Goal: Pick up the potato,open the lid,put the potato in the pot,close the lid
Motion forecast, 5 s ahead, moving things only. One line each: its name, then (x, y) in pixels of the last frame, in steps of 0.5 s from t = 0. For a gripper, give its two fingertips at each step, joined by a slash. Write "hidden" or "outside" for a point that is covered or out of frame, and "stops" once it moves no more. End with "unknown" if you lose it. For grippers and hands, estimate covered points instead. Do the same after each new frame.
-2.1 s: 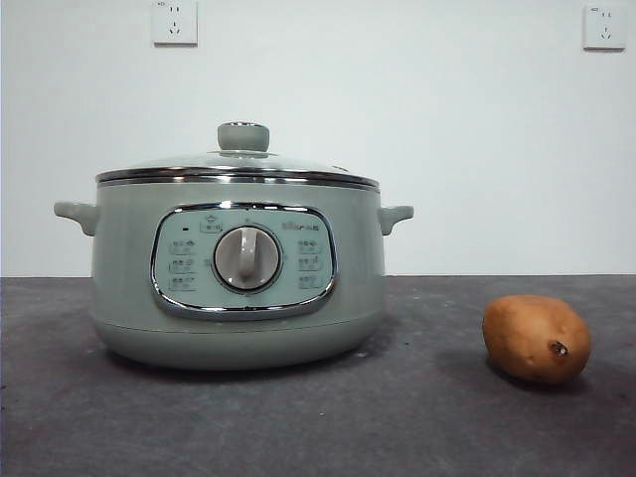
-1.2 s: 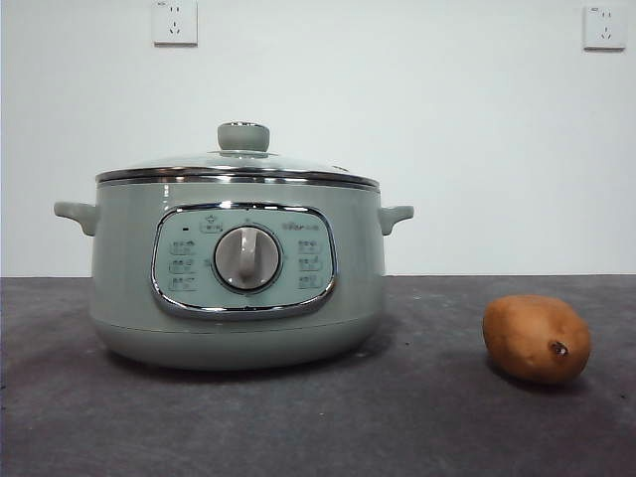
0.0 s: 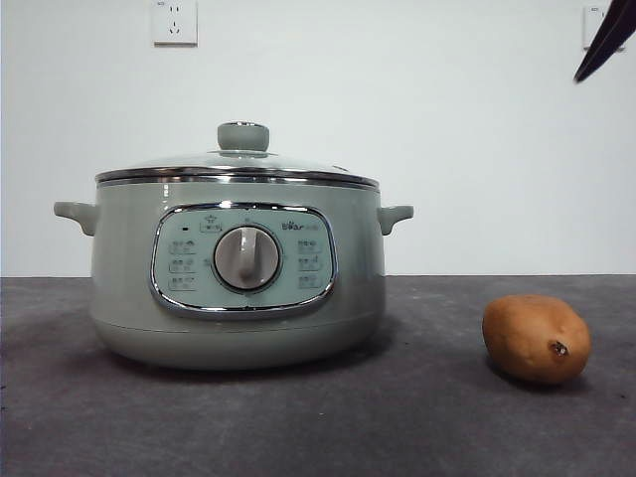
brown potato: (537, 339) (537, 339) (538, 338) (567, 325) (590, 250) (598, 231) (606, 231) (522, 120) (347, 132) (259, 221) hidden
glass pot lid with green knob: (238, 163) (238, 163) (238, 163) (238, 163) (238, 163) (238, 163) (238, 163) (180, 117) (71, 109) (15, 111) (5, 111)
left gripper: outside (0, 110)/(35, 74) (0, 120)/(39, 84) (0, 134)/(83, 97) (174, 119)/(246, 75) (218, 149)/(291, 128) (224, 148)/(275, 141) (171, 91)/(220, 92) (58, 78)/(109, 83) (8, 79)/(52, 85) (0, 80)/(42, 85)
right gripper: (576, 81)/(634, 139) (501, 222)/(628, 270) (483, 313)/(609, 343) (522, 331)/(614, 324) (552, 259)/(634, 248) (561, 240)/(634, 229) (568, 240)/(634, 229) (480, 126)/(570, 114) (309, 135)/(384, 139) (225, 220)/(295, 229) (189, 242)/(291, 258)

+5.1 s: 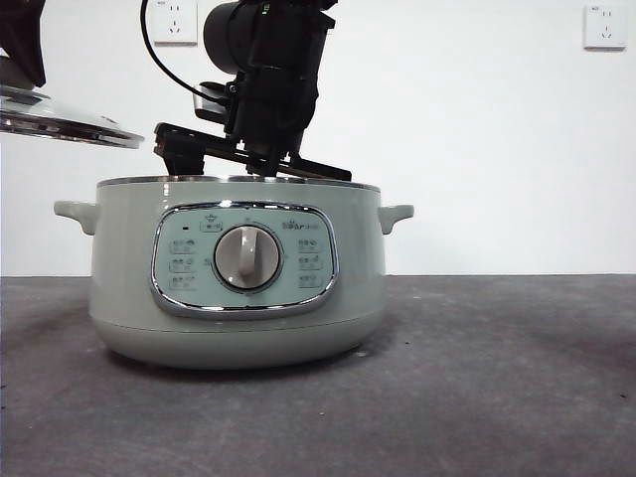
glass pot lid with green knob: (5, 111) (52, 108) (170, 128) (226, 146) (238, 159) (243, 164) stops
left gripper: (0, 80)/(42, 85) (38, 78)/(92, 81) (155, 99)/(207, 98) (212, 124)/(263, 122) (223, 144)/(273, 144) (228, 149)/(278, 148) (199, 99)/(267, 82) (132, 56)/(208, 25) (0, 65)/(48, 36) outside outside
right gripper: (184, 242)/(294, 260) (228, 88)/(329, 112) (410, 86)/(513, 108) (576, 68)/(619, 97) (629, 56)/(634, 85) (624, 56)/(634, 85) (624, 56)/(634, 84) (624, 56)/(634, 84) (620, 54)/(634, 81) (616, 45)/(634, 70) (622, 40)/(634, 65)

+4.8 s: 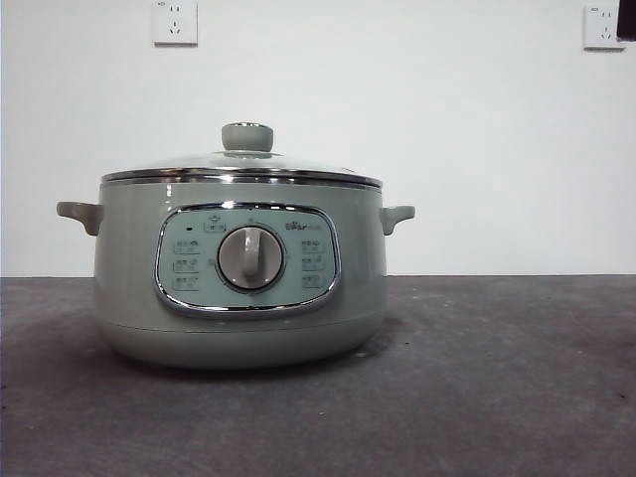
right gripper: (621, 40)/(634, 65) (622, 41)/(634, 64) (598, 36)/(634, 56) (582, 32)/(634, 51) (579, 33)/(634, 50) outside outside outside outside outside outside

